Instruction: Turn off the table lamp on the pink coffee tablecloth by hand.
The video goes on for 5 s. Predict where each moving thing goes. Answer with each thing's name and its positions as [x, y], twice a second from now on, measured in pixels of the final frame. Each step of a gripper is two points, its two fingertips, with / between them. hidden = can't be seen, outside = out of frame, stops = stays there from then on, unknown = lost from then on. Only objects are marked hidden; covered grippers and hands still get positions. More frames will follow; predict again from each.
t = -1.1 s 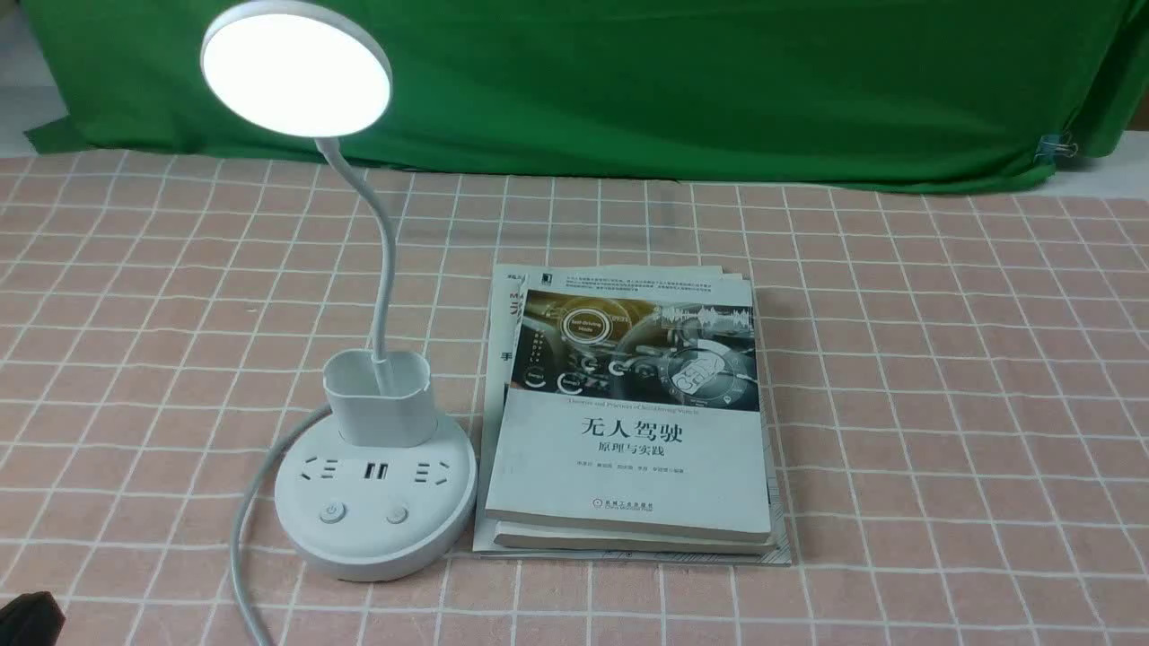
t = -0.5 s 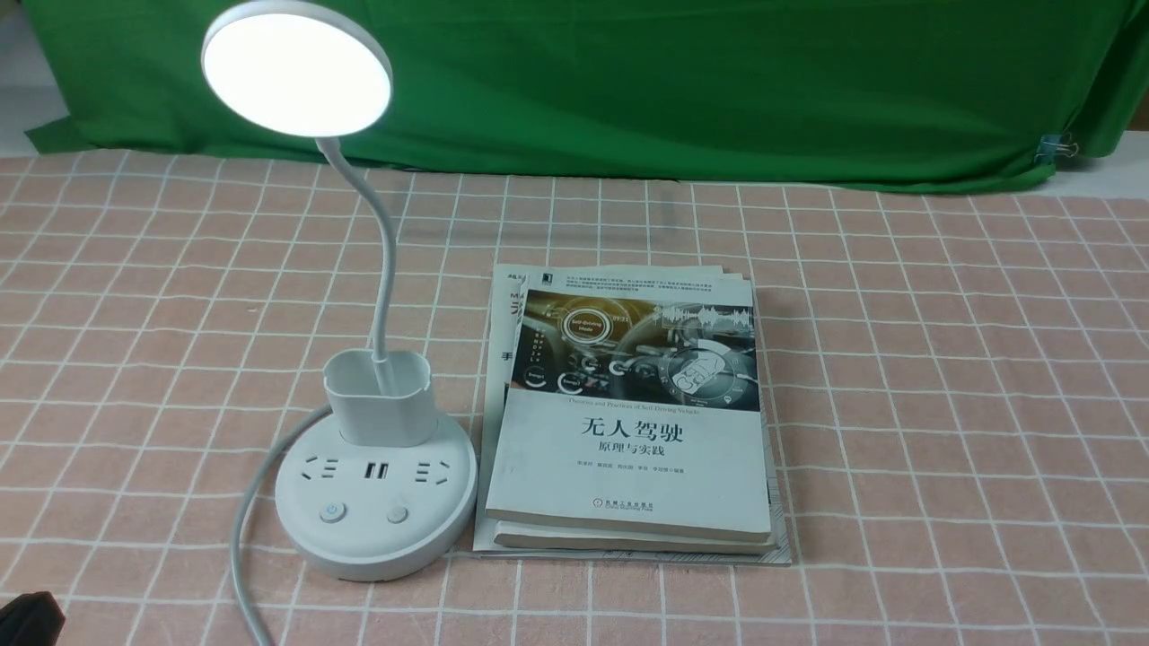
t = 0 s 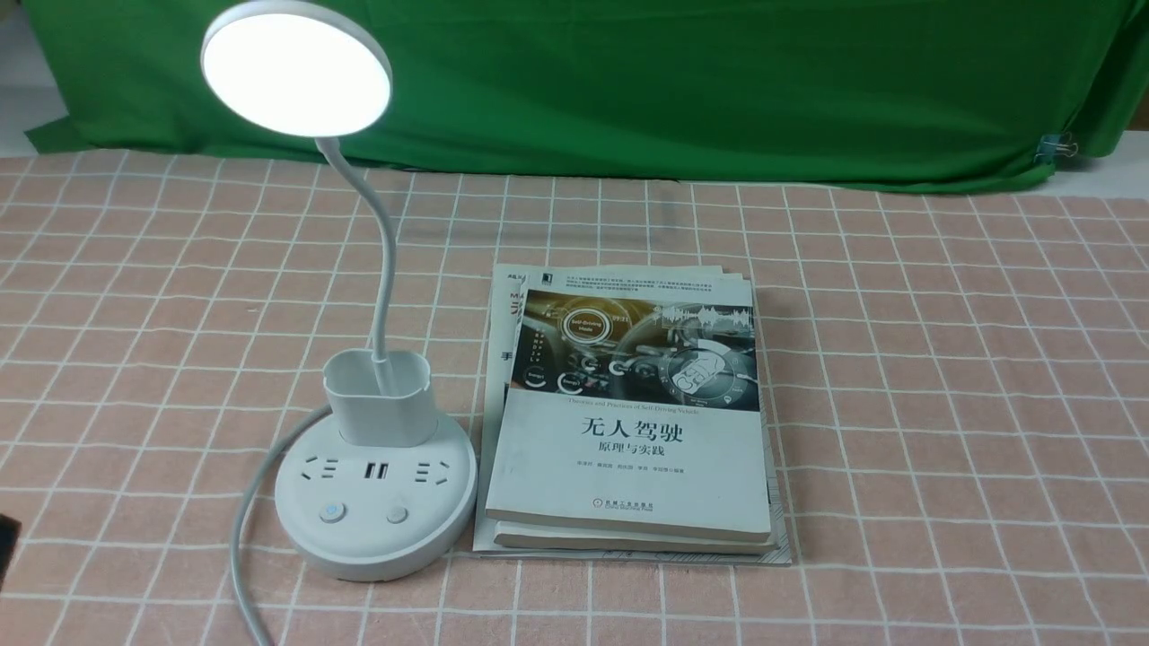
robot's left gripper: outside [64, 524]/[66, 524] [260, 513]/[260, 513] [389, 495]/[389, 495] [405, 496]/[405, 496] [412, 497]/[412, 497] [410, 471]/[411, 472] [405, 494]/[406, 494] [404, 462]/[404, 462] [343, 454]/[343, 454] [193, 557]/[193, 557]

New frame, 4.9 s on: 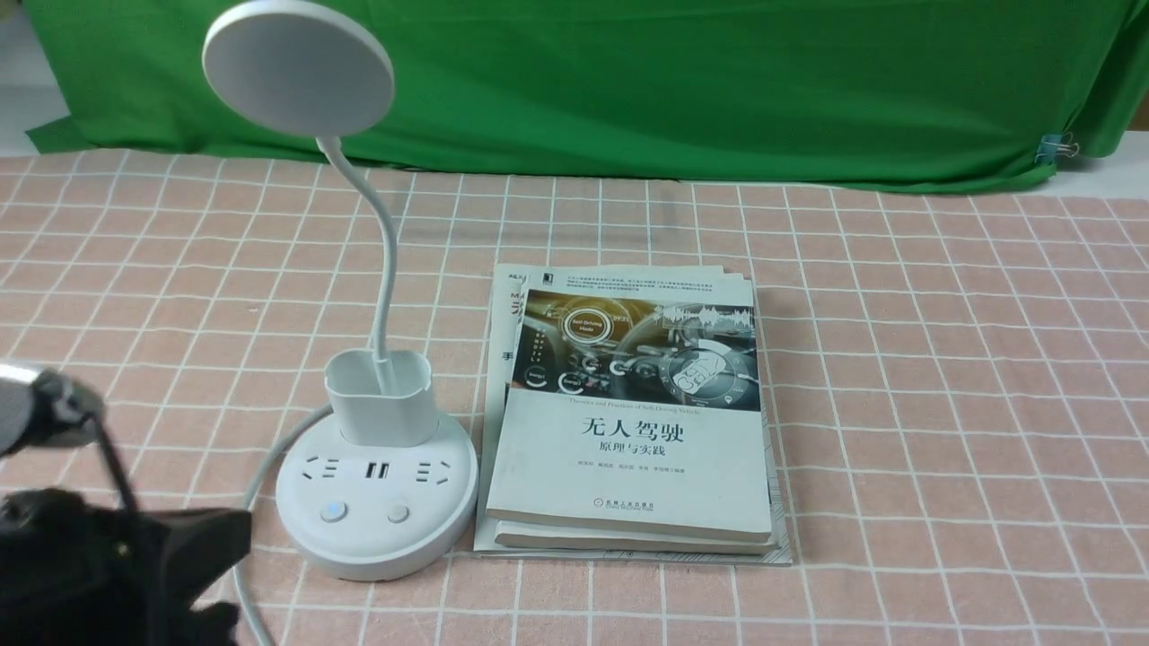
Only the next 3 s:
robot's left gripper: [228, 518]/[229, 519] [162, 618]/[163, 618] [69, 574]/[70, 575] [20, 602]/[21, 602] [36, 606]/[37, 606] stops

